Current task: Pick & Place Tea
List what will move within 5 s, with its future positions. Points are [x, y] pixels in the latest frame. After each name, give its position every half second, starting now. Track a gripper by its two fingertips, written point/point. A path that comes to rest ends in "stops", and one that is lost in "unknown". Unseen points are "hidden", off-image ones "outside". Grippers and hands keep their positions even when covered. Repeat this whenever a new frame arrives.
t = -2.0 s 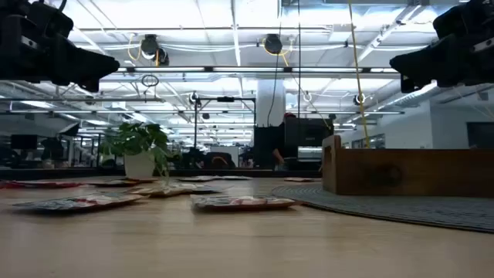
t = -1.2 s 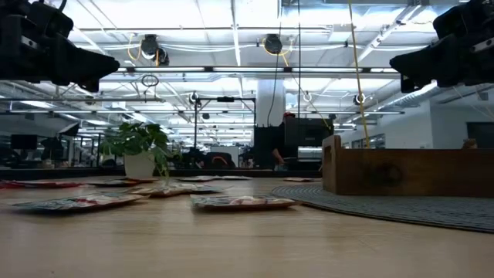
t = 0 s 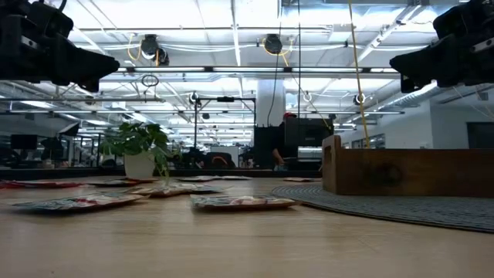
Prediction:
robot's left gripper: [121, 64]/[117, 61] [121, 64]/[117, 61] [121, 64]/[117, 61] [121, 64]/[117, 61] [124, 48]/[120, 45] [125, 70]/[123, 68] [124, 66]/[121, 63] stops
robot's right gripper: [391, 82]/[391, 82] [391, 81]/[391, 81] [391, 82]/[391, 82] [391, 82]/[391, 82] [391, 81]/[391, 81] [391, 81]/[391, 81] [390, 71]/[390, 71] [390, 60]/[390, 60] [390, 72]/[390, 72] stops

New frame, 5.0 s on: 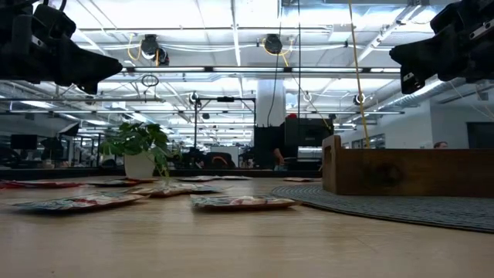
robot's right gripper: [390, 72]/[390, 72] [390, 72]/[390, 72] [390, 72]/[390, 72] [390, 72]/[390, 72] [361, 48]/[361, 49] [344, 63]/[354, 63] [350, 103]/[359, 101] [353, 136]/[358, 132] [371, 161]/[372, 156] [368, 168]/[370, 162] [373, 179]/[372, 171]

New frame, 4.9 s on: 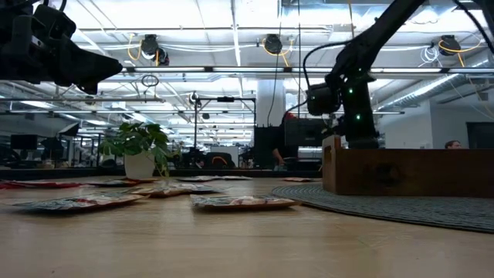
red tea packet: hidden hidden hidden hidden hidden [348, 148] [345, 133] [341, 115] [353, 125] [369, 142] [384, 159]
robot's right gripper: [371, 174]/[370, 167] [369, 180]/[367, 172] [366, 179]/[365, 173] [366, 176]/[366, 176] [360, 169]/[360, 169] [351, 134]/[351, 134] [345, 110]/[345, 110] [341, 91]/[341, 91] [341, 71]/[341, 71] [341, 41]/[341, 41] [349, 34]/[349, 35]

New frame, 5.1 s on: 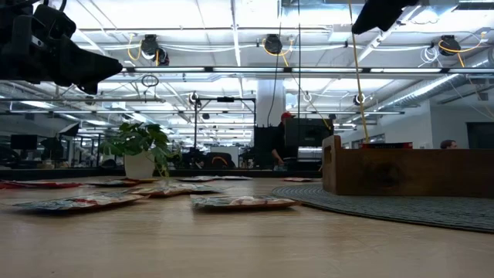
robot's right gripper: [354, 32]/[353, 34] [383, 90]/[370, 95] [393, 123]/[381, 123] [385, 144]/[376, 141] [393, 150]/[384, 149] [402, 150]/[390, 150] [363, 151]/[360, 146] [340, 150]/[343, 152] [349, 184]/[349, 181] [347, 185]/[346, 182] [350, 186]/[350, 185]

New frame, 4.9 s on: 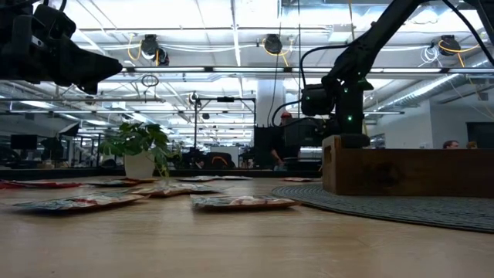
strawberry tea packet: hidden hidden [329, 109] [338, 97] [348, 107] [355, 127] [361, 143] [359, 150] [357, 156] stops
robot's right gripper: [351, 186]/[350, 185] [344, 168]/[344, 168] [336, 113]/[336, 113] [349, 104]/[349, 104] [358, 112]/[358, 112] [377, 133]/[377, 133] [365, 136]/[365, 136] [362, 143]/[361, 142] [366, 144]/[350, 133] [364, 130]/[346, 115] [352, 87]/[342, 69]

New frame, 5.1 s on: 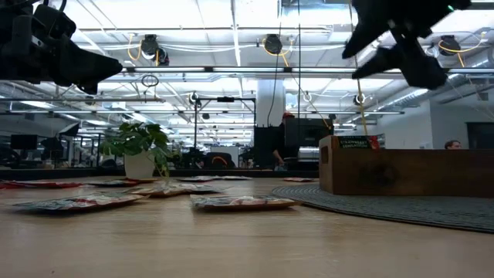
strawberry tea packet: [358, 158] [358, 158] [358, 158] [358, 158] [359, 158] [351, 161] [340, 164] stops
round gray placemat: [405, 202] [405, 202] [405, 202] [405, 202] [404, 202] [399, 199] [392, 195] stops
robot's right gripper: [349, 75]/[342, 58] [358, 81]/[359, 78] [367, 126]/[368, 128] [377, 156]/[377, 156] [394, 179]/[394, 179] [393, 194]/[393, 194] [371, 173]/[371, 173] [375, 175]/[375, 174] [376, 177]/[377, 173] [380, 188]/[380, 183] [380, 183]/[380, 182]

